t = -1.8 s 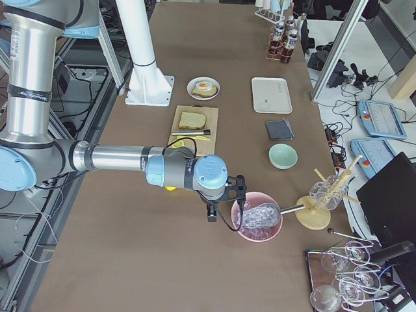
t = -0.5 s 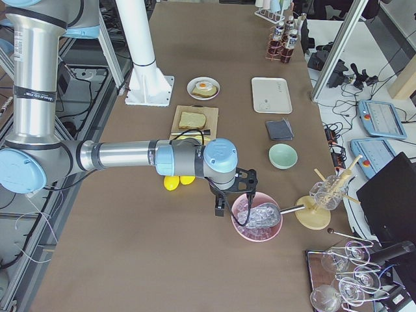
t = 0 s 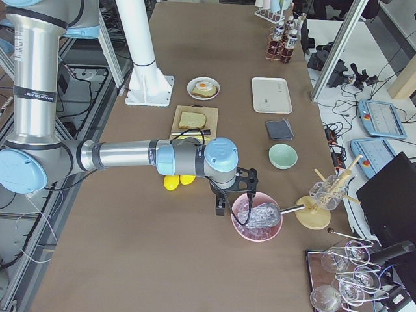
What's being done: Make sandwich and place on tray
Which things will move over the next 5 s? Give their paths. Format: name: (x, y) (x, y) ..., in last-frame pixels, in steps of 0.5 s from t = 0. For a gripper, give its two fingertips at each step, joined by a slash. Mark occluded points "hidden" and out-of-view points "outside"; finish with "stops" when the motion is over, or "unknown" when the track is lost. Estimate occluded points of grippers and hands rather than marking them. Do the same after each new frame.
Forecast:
robot's left gripper: outside/(229, 1) outside/(230, 2) outside/(230, 2) outside/(230, 3) outside/(229, 3) outside/(230, 3) outside/(231, 2) outside/(232, 1) outside outside/(242, 2) (239, 6)/(240, 5)
robot's right gripper: (224, 186)/(222, 210) (224, 186)/(222, 209) (223, 186)/(221, 210) (223, 187)/(221, 210) (222, 187)/(220, 211) (223, 187)/(220, 210) (224, 186)/(222, 209) (228, 182)/(228, 206) (233, 171)/(238, 194) (236, 151)/(239, 175) (231, 135)/(233, 158)

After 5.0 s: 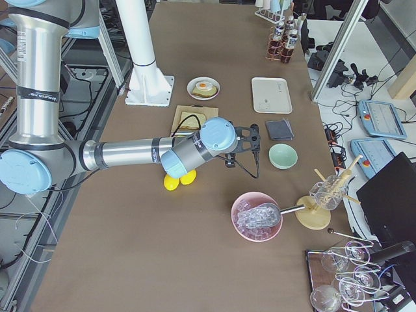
robot's left gripper: (240, 5)/(240, 4) (235, 10)/(236, 8) (233, 18)/(235, 16) (230, 26)/(232, 24) (227, 34)/(229, 33) stops
robot's right gripper: (232, 135)/(233, 159) (228, 117)/(229, 139) (227, 100)/(227, 121) (218, 96)/(218, 114) (205, 101)/(203, 118) (194, 111)/(193, 124) (191, 114)/(189, 126) (190, 114)/(188, 126) (190, 114)/(188, 126) (192, 113)/(190, 123) (194, 114)/(192, 124)

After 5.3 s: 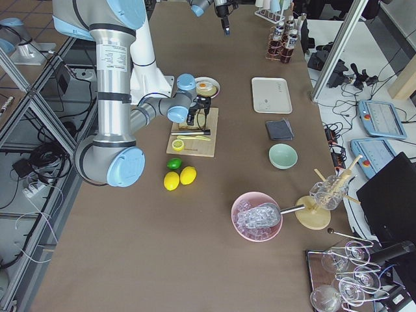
plain bread slice: (192, 120) (192, 120) (193, 117) (193, 113) (197, 102) (200, 95) (202, 90) (205, 86) stops
robot's left gripper: (226, 36)/(228, 35) (226, 36)/(227, 36) (226, 36)/(227, 36) (226, 36)/(228, 36) (226, 36)/(228, 36) (226, 36)/(228, 36) (226, 37)/(228, 37) (226, 37)/(228, 37) (228, 38)/(229, 38) (227, 41)/(228, 41) (224, 49)/(225, 49)
robot's right gripper: (194, 116)/(192, 126) (193, 119)/(191, 128) (192, 123)/(191, 128) (193, 119)/(193, 120) (197, 102)/(197, 103) (203, 88)/(203, 89) (206, 81)/(206, 82) (207, 87)/(207, 88) (207, 87)/(207, 88) (216, 76)/(214, 86) (234, 71)/(229, 85)

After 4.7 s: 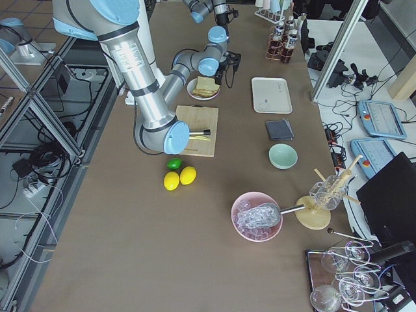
plain bread slice: (206, 84) (206, 84) (206, 84) hidden hidden hidden hidden hidden hidden (246, 81) (265, 83)
round white plate: (203, 88) (203, 88) (203, 88) (203, 88) (203, 88) (203, 88) (203, 88) (216, 87) (230, 86) (243, 85) (262, 88)
robot's left gripper: (226, 44)/(227, 43) (221, 54)/(222, 53) (211, 66)/(211, 67) (207, 73)/(207, 74) (205, 77)/(205, 79) (205, 79)/(205, 80) (205, 80)/(205, 80) (206, 79)/(206, 79) (211, 74)/(211, 74) (232, 72)/(232, 72) (255, 79)/(255, 79)
robot's right gripper: (222, 71)/(218, 85) (237, 74)/(233, 89) (239, 86)/(238, 102) (238, 92)/(237, 108) stops

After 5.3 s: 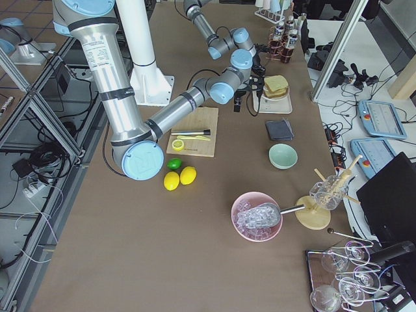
robot's left gripper: (262, 80)/(262, 80) (262, 82)/(262, 82) (260, 80)/(264, 82) (261, 72)/(267, 74) (253, 48)/(259, 50) (248, 20)/(251, 25) outside/(248, 2) outside outside stops
robot's right gripper: (238, 95)/(237, 110) (238, 95)/(237, 111) (238, 95)/(236, 111) (239, 94)/(237, 110) (240, 94)/(238, 110) (245, 107)/(244, 124) (249, 147)/(254, 164) (243, 181)/(251, 201) (231, 193)/(236, 216) (228, 196)/(232, 220) (227, 194)/(230, 218)

